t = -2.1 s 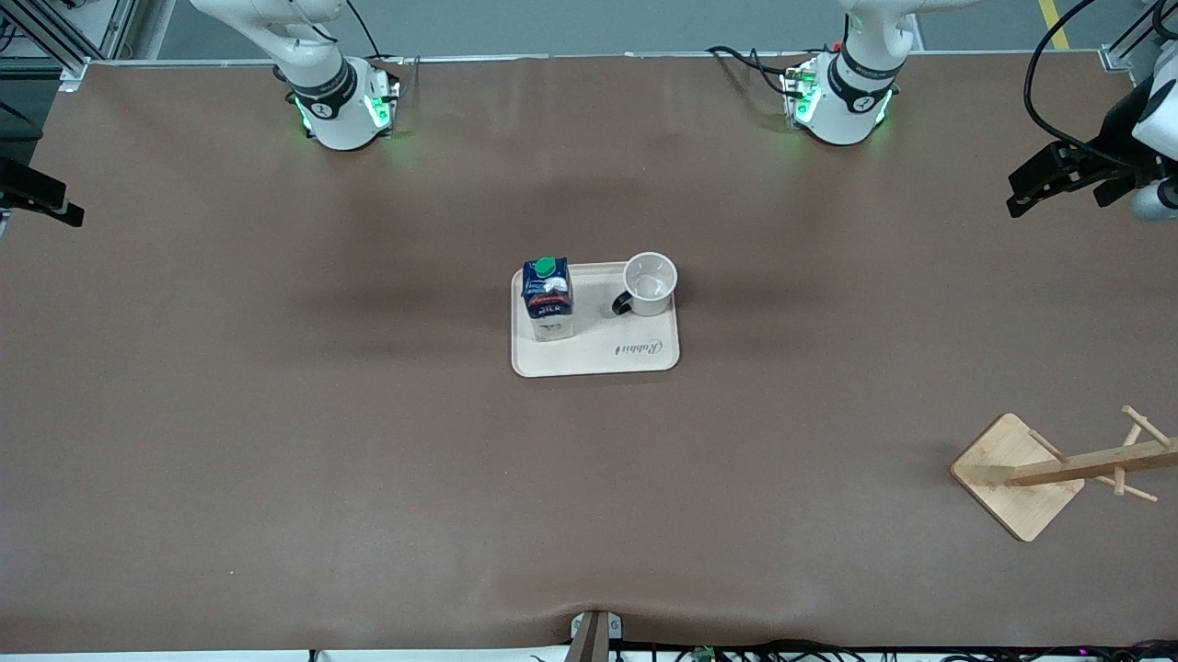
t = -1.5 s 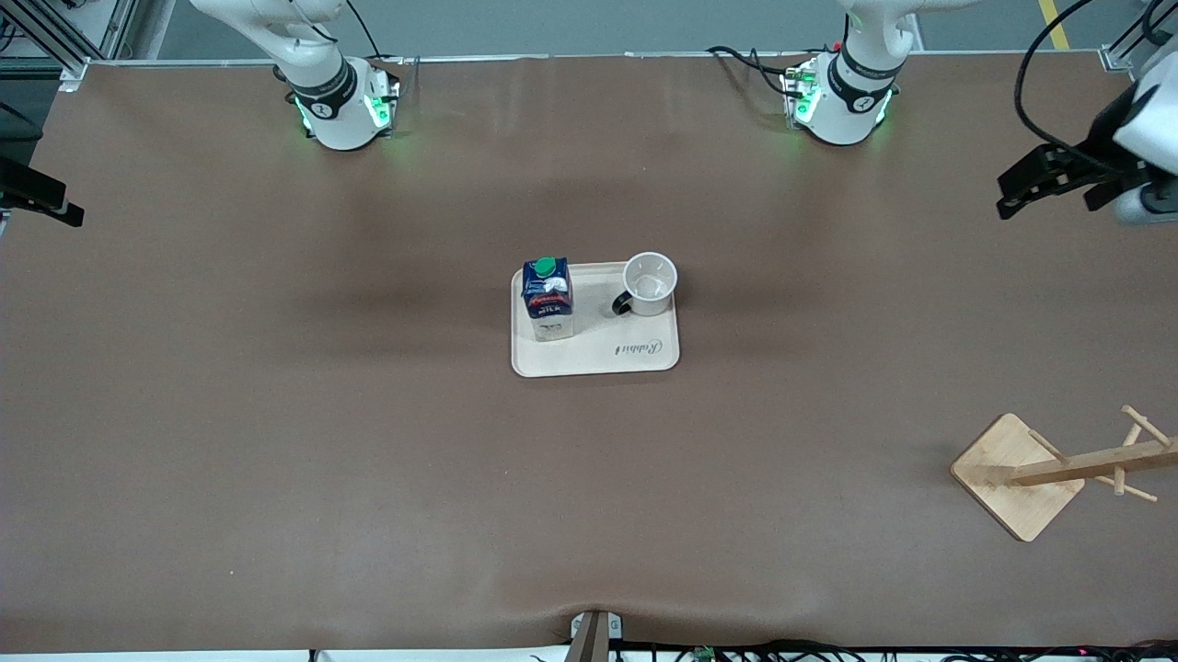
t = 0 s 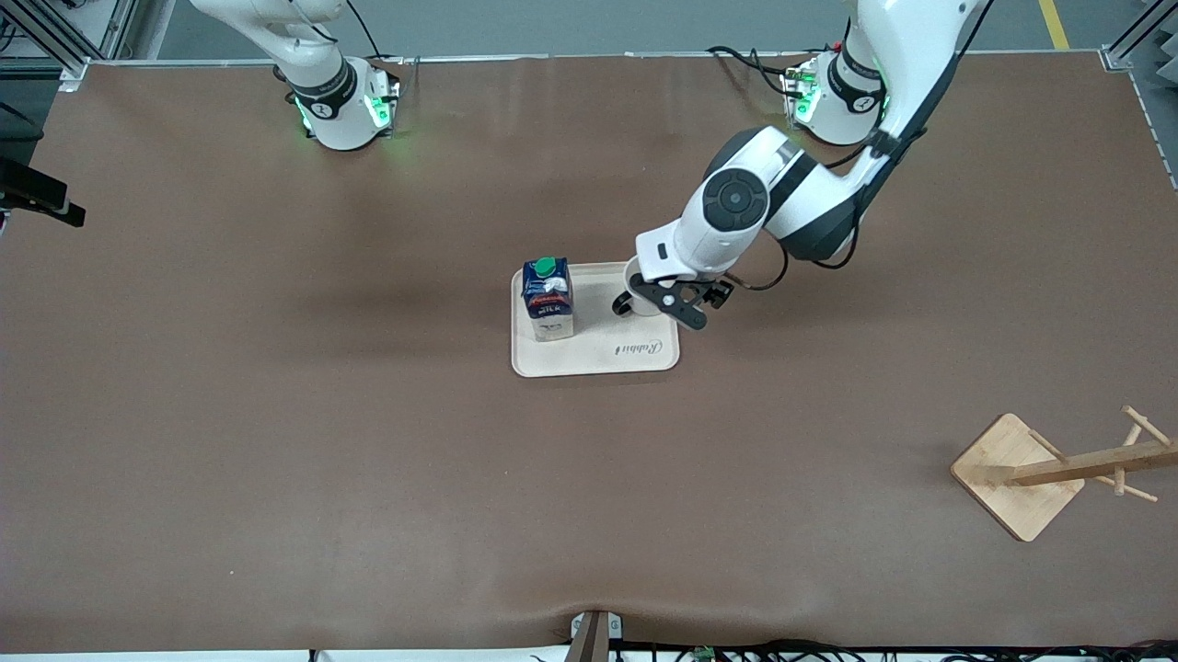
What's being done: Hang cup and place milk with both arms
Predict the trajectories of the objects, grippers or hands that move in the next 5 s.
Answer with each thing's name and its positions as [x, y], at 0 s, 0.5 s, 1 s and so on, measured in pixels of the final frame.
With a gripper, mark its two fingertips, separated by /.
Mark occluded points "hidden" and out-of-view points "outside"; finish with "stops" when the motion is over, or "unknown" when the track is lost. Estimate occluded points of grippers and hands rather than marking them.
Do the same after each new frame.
white smiley mug: [648, 283] [648, 283] [646, 286] [710, 296] [796, 309] [892, 319] [1026, 315] [1073, 327] [1111, 339] [1114, 352] [1118, 365]
robot's left gripper: [658, 272]/[696, 297] [653, 286]/[677, 304] [657, 299]/[660, 301] [659, 312]/[662, 314] [760, 311]/[764, 312] [935, 324]/[940, 324] [1065, 317]/[1070, 318] [1134, 321]/[1139, 322] [1146, 348]/[1151, 350] [1152, 371]/[1157, 372] [1150, 383]/[1155, 384]
robot's right gripper: [5, 222]/[81, 219] [5, 222]/[81, 219] [5, 222]/[81, 219] [5, 222]/[81, 219] [5, 222]/[81, 219] [6, 222]/[81, 219] [10, 231]/[83, 229] [34, 254]/[94, 254] [86, 278]/[146, 275] [114, 289]/[172, 285] [158, 290]/[219, 282]

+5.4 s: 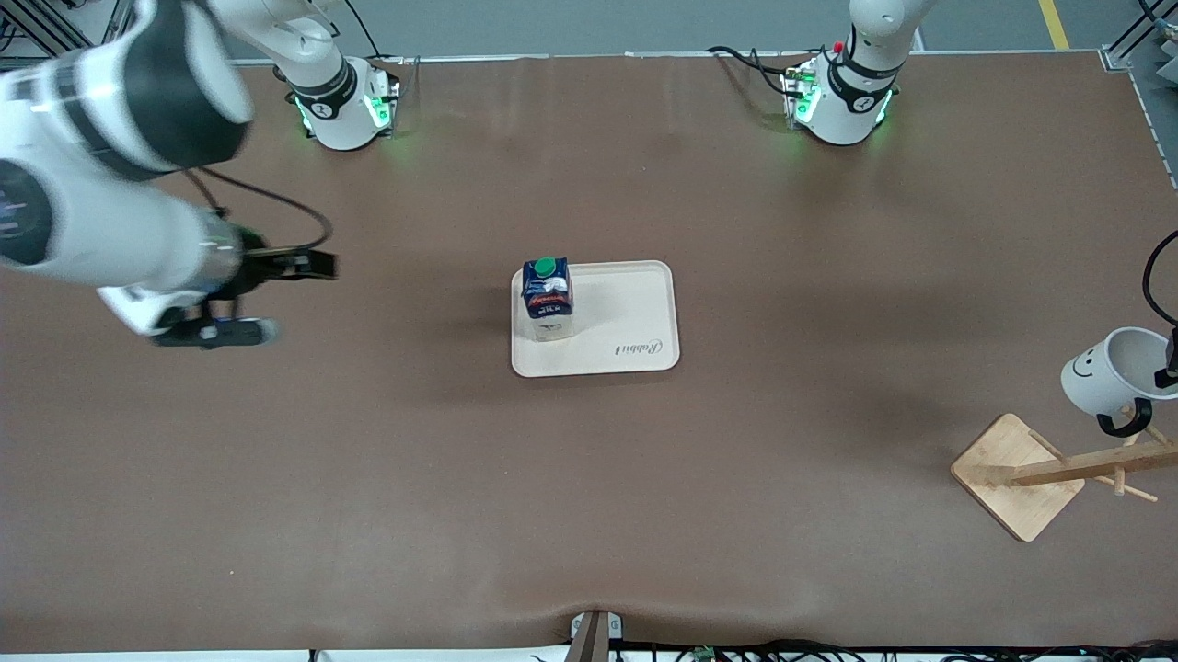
white smiley mug: [1121, 375] [1114, 395] [1106, 414] [1101, 428] stops
blue and white milk carton: [548, 298] [548, 298] [548, 298] [548, 298] [548, 298] [492, 298] [371, 298] [278, 305] [231, 317] [237, 323] [241, 317]
robot's left gripper: [1161, 382]/[1166, 383] [1161, 390]/[1168, 392] [1141, 390]/outside [1129, 385]/outside [1114, 352]/outside [1085, 326]/[1160, 320] [1060, 286]/[1143, 278] [1007, 224]/[1088, 219] [1001, 197]/[1079, 193] stops
robot's right gripper: [265, 274]/[329, 272] [390, 279]/[451, 272] [466, 279]/[524, 280] [508, 273]/[563, 279] [519, 277]/[571, 284] [499, 291]/[532, 298] [351, 285]/[381, 294] [191, 294]/[221, 306] [170, 315]/[197, 324] [191, 315]/[217, 322] [190, 306]/[225, 315]

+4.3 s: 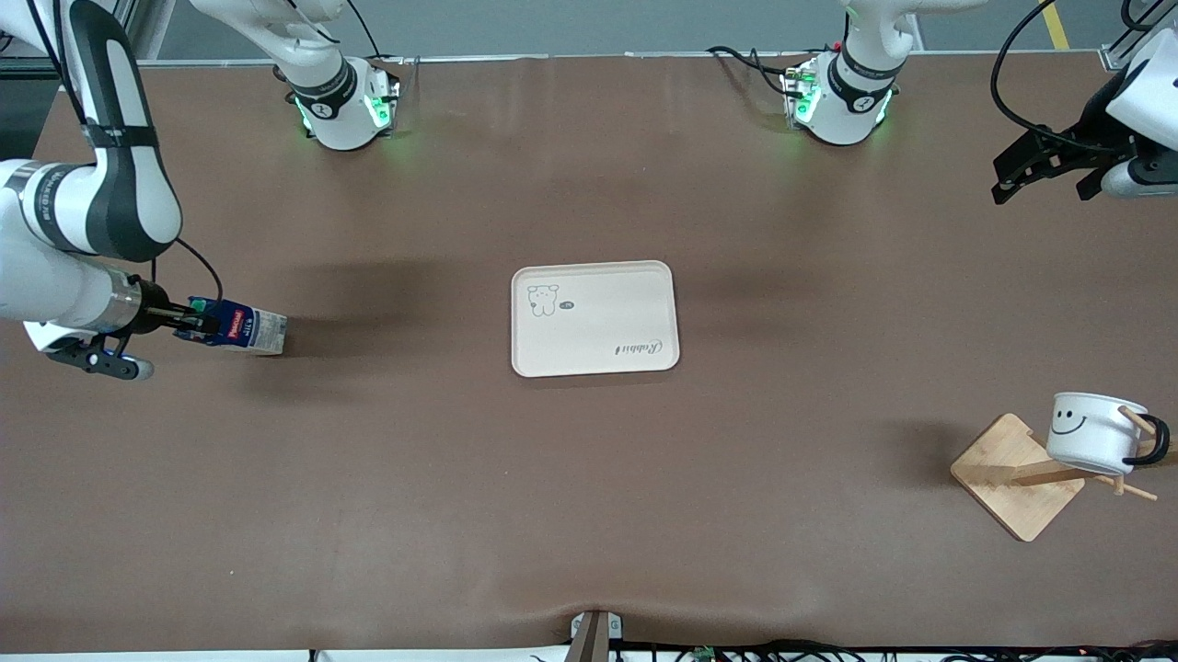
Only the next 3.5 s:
robot's right gripper: [187, 319]/[213, 326] [195, 309]/[220, 316] [182, 301]/[232, 314] [173, 296]/[225, 308] [109, 284]/[176, 281] outside/[76, 293] [31, 256]/[113, 246] outside/[81, 205]

